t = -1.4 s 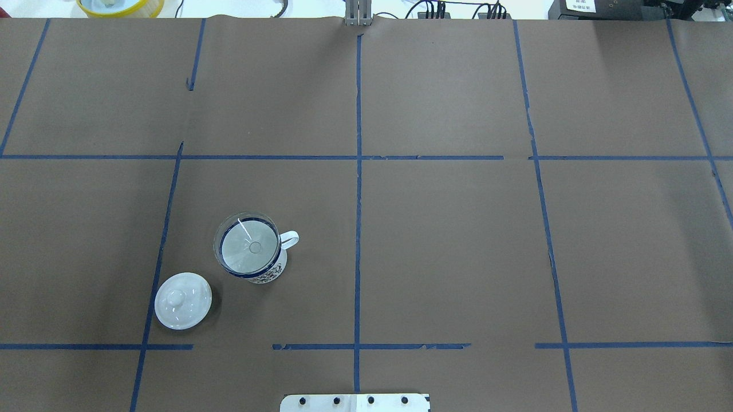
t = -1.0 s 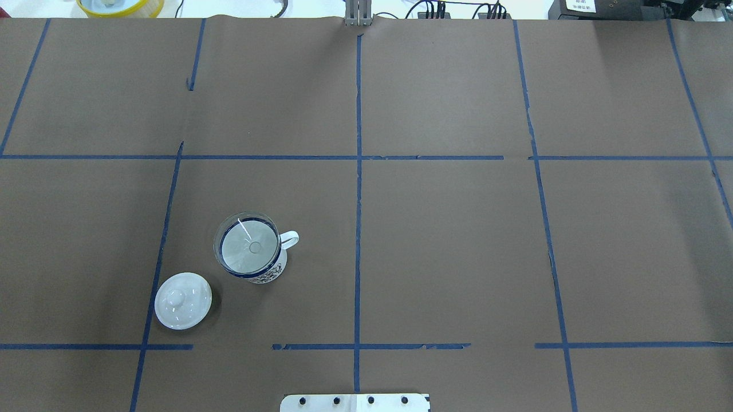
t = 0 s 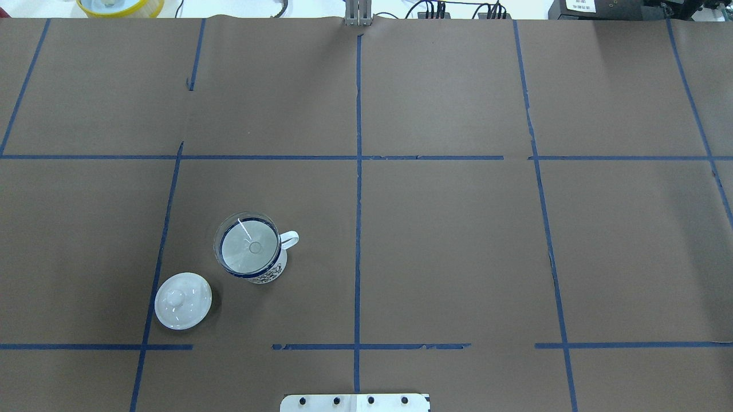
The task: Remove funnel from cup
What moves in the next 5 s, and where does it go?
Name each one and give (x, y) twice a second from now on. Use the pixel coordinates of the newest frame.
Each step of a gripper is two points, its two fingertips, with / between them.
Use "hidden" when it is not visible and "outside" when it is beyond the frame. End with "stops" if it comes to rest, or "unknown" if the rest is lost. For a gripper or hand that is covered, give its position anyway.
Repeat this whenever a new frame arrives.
clear glass funnel: (247, 245) (247, 245) (247, 245) (247, 245) (247, 245) (247, 245) (247, 245) (247, 245) (243, 242) (224, 212) (208, 175)
robot's left gripper: outside outside/(17, 103) (109, 144)/(148, 107) (200, 193)/(230, 151) (243, 219)/(268, 178) (248, 226)/(271, 188) (251, 224)/(267, 198) (253, 225)/(264, 207) (258, 217)/(259, 215) (241, 205)/(242, 203) (225, 145)/(226, 143)

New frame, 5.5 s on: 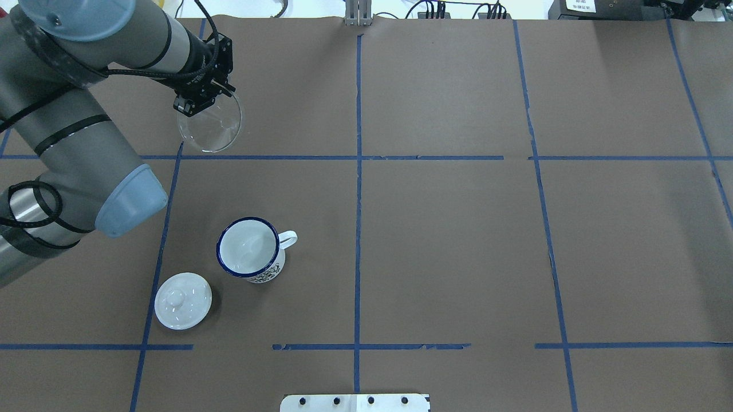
clear glass funnel: (211, 121) (228, 96) (234, 105) (242, 116) (245, 124) stops
robot's left gripper: (228, 92)/(229, 90) (230, 65)/(230, 63) (233, 77)/(234, 76) (238, 91)/(239, 90) (244, 104)/(244, 102) (240, 120)/(244, 95) (200, 143)/(218, 105) (131, 196)/(165, 164) (122, 268)/(163, 239) (140, 305)/(181, 275) (163, 307)/(200, 280)

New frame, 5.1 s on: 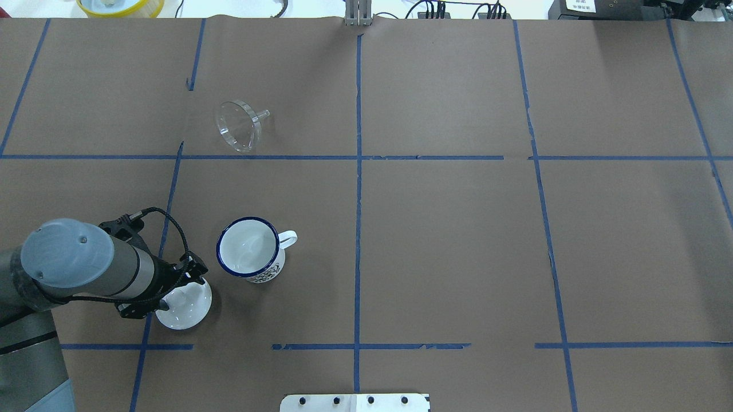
white round lid: (183, 301) (188, 297) (185, 300) (181, 285) (185, 258) (223, 242) (238, 241) (244, 244) (247, 246) stops
robot's left gripper: (164, 306)/(201, 280) (173, 301)/(192, 287) (169, 302)/(184, 292) (158, 294)/(174, 281) (169, 259)/(185, 245) (212, 242)/(227, 228) (225, 239)/(240, 226) (230, 246)/(245, 233) (232, 250)/(247, 237) stops

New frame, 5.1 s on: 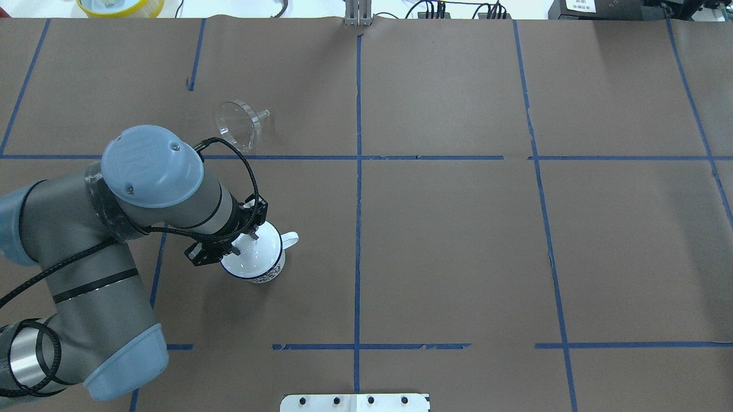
robot's left gripper: (237, 250)/(252, 237) (225, 254)/(254, 230) (189, 216)/(235, 187) (49, 131)/(106, 120) outside outside outside outside outside outside outside

